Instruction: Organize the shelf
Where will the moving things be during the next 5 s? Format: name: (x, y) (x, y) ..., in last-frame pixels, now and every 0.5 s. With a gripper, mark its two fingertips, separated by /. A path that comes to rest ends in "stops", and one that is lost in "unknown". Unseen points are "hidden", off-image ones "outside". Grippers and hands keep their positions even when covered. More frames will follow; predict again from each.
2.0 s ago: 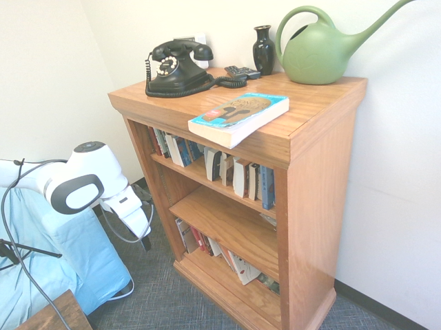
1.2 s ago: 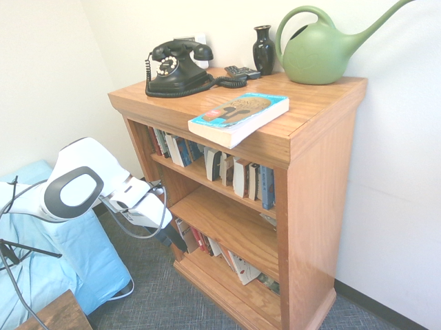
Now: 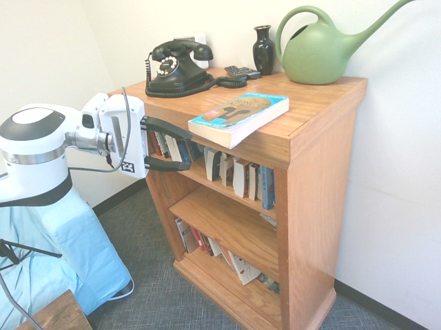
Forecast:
blue paperback book: (239, 118) (240, 117) (240, 117) (240, 117) (240, 117) (239, 116) (235, 116) (211, 122) (175, 140) (154, 164) (145, 179)
gripper: (188, 138)/(187, 165) (197, 122)/(196, 151) (207, 115)/(206, 145) (223, 106)/(221, 136) (227, 108)/(225, 135) (229, 120)/(228, 134) (227, 123)/(226, 129) (201, 131)/(200, 135) (159, 155)/(159, 157) (137, 181)/(136, 181) (131, 192)/(129, 192)

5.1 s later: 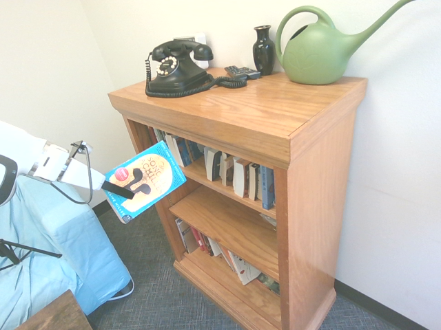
blue paperback book: (143, 181) (144, 181) (155, 178) (165, 173) (168, 171) (172, 167) (179, 164) (182, 161) (184, 159) (185, 155) (187, 154)
gripper: (130, 194)/(128, 193) (135, 193)/(133, 193) (147, 189)/(145, 189) (158, 183)/(156, 183) (163, 181)/(160, 181) (164, 176)/(162, 175) (173, 170)/(170, 170) (177, 168)/(174, 168) (180, 164)/(177, 164) (182, 160)/(179, 160) (183, 159)/(180, 159)

